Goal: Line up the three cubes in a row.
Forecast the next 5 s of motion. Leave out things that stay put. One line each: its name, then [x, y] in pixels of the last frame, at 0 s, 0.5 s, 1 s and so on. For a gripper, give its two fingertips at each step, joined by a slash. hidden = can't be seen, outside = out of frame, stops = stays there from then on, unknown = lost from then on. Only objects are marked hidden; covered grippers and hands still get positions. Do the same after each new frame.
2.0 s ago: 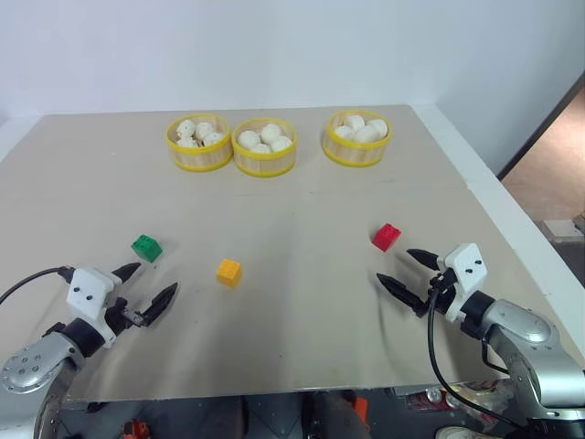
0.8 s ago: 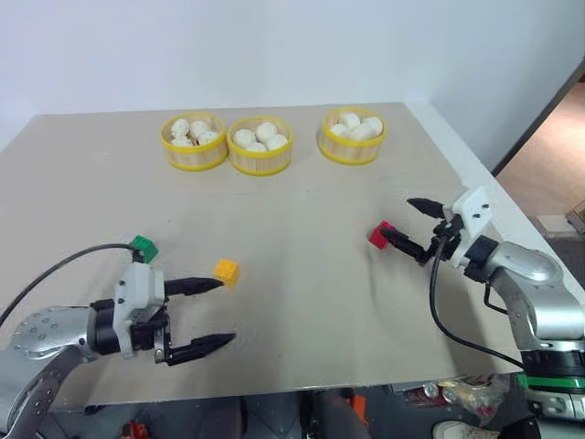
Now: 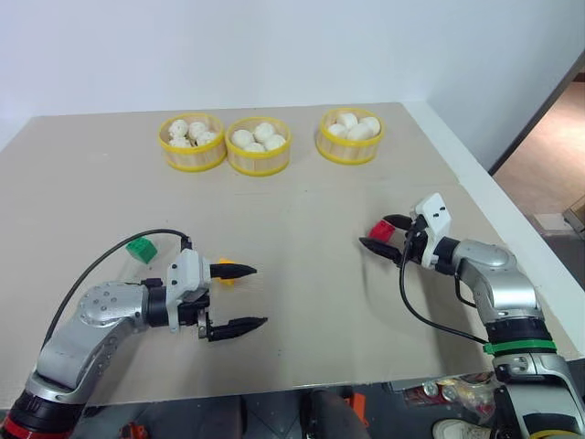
red cube: [381, 233] [380, 232] [339, 245] [325, 260] [329, 264] stops
green cube: [141, 249] [141, 249] [135, 252] [135, 252] [135, 252] [135, 252] [133, 252] [130, 252] [127, 252] [128, 254] [143, 247]
left gripper: [257, 271]/[268, 318] [255, 252]/[275, 293] [241, 261]/[266, 296] [236, 264]/[262, 303] [236, 266]/[262, 304] [237, 268]/[263, 307] [195, 250]/[225, 280] [132, 224]/[169, 238] [115, 230]/[152, 241] [123, 245]/[155, 256] [144, 240]/[162, 250]
right gripper: [382, 218]/[358, 239] [380, 225]/[365, 238] [337, 235]/[327, 257] [323, 249]/[318, 272] [322, 252]/[323, 281] [321, 253]/[328, 288] [317, 233]/[320, 273] [307, 212]/[302, 254] [303, 212]/[298, 256] [303, 216]/[298, 261] [305, 217]/[302, 264]

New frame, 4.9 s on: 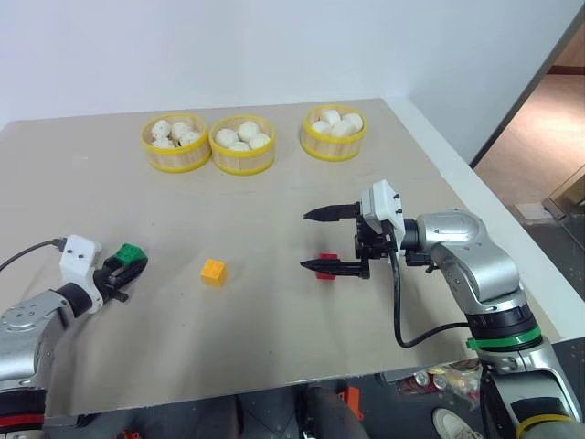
green cube: [130, 257] [197, 206] [278, 243] [282, 260] [277, 266] [274, 272] stops
left gripper: [131, 251]/[148, 258] [198, 198]/[216, 217] [281, 237]/[288, 257] [282, 253]/[291, 273] [278, 259]/[285, 278] [275, 263]/[284, 286] [274, 254]/[283, 291] [230, 221]/[242, 257] [206, 228]/[212, 266] [215, 243]/[216, 282] [226, 254]/[224, 287]
right gripper: [303, 217]/[300, 263] [312, 219]/[311, 266] [335, 220]/[331, 265] [338, 221]/[334, 265] [339, 225]/[334, 268] [339, 226]/[335, 269] [338, 227]/[334, 270] [335, 225]/[332, 268] [334, 226]/[331, 269] [337, 227]/[334, 270] [340, 232]/[337, 276]

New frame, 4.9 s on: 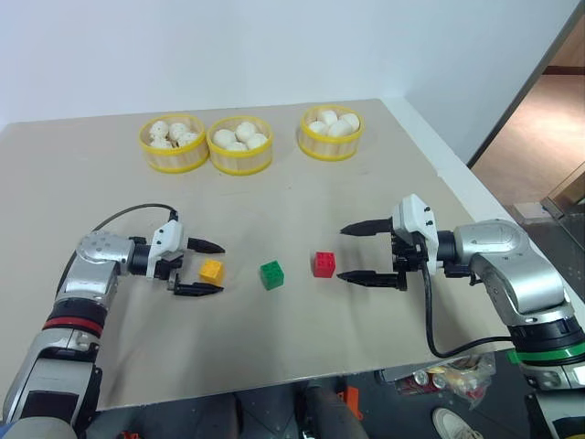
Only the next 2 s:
yellow cube: [211, 273] [208, 268] [218, 288] [225, 287] [223, 289]
left gripper: [226, 252]/[224, 289] [227, 262]/[227, 279] [237, 280]/[237, 299] [243, 278]/[245, 297] [239, 273]/[242, 314]

